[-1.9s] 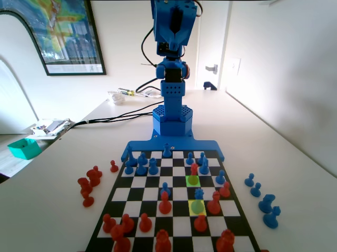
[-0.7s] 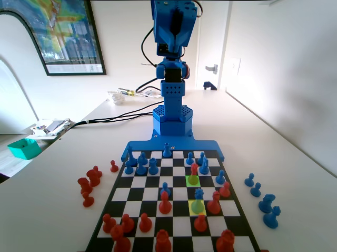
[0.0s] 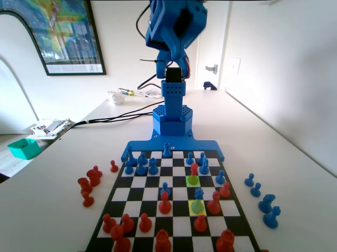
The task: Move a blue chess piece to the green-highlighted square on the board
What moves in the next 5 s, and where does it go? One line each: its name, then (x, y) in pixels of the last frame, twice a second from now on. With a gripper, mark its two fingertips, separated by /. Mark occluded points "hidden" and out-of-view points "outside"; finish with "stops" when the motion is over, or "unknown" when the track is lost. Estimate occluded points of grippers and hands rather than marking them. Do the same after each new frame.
red chess piece: (193, 175) (193, 175) (193, 175) (193, 175) (193, 175) (193, 175) (193, 175) (193, 175) (193, 175) (191, 174) (173, 162)
gripper: (176, 82)/(176, 82) (181, 129)/(181, 129) (185, 144)/(187, 144) (191, 148)/(197, 152) (193, 164)/(204, 173) (188, 173)/(197, 181) (185, 178)/(192, 185) (189, 180)/(195, 185) (189, 178)/(192, 181) (187, 176)/(189, 178) (171, 163)/(173, 165)

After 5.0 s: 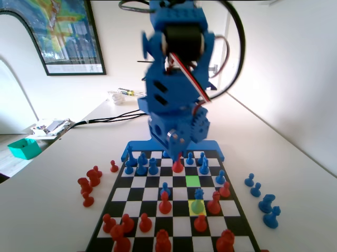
red chess piece: (177, 163) (131, 154) (114, 165) (96, 177) (98, 184) (100, 184) (101, 185) stops
gripper: (173, 164)/(175, 166) (122, 145)/(121, 147) (105, 147)/(104, 149) (98, 175)/(97, 178) (103, 186)/(102, 188) (104, 184)/(103, 186) (104, 184)/(102, 191) (92, 167)/(90, 175) (123, 156)/(123, 165) (183, 170)/(186, 179) (190, 188)/(192, 198)

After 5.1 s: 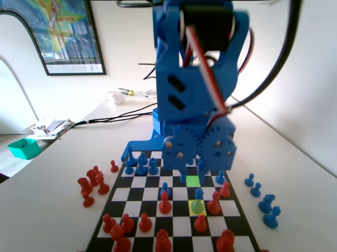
blue chess piece: (198, 203) (198, 203) (198, 203) (198, 203) (198, 202) (201, 182) (199, 169) (195, 172) (194, 174) stops
gripper: (190, 189)/(191, 199) (196, 203)/(198, 213) (198, 203)/(200, 213) (196, 205)/(198, 215) (196, 205)/(197, 208) (198, 185)/(199, 188) (195, 172)/(196, 174) (192, 175)/(193, 177) (192, 178)/(193, 180) (189, 175)/(190, 179) (189, 178)/(193, 186)

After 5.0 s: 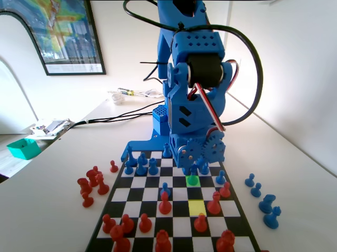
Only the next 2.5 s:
gripper: (189, 178)/(193, 186) (189, 162)/(192, 167) (194, 99)/(194, 99) (176, 55)/(176, 55) (173, 75)/(173, 75) (172, 66)/(172, 66)

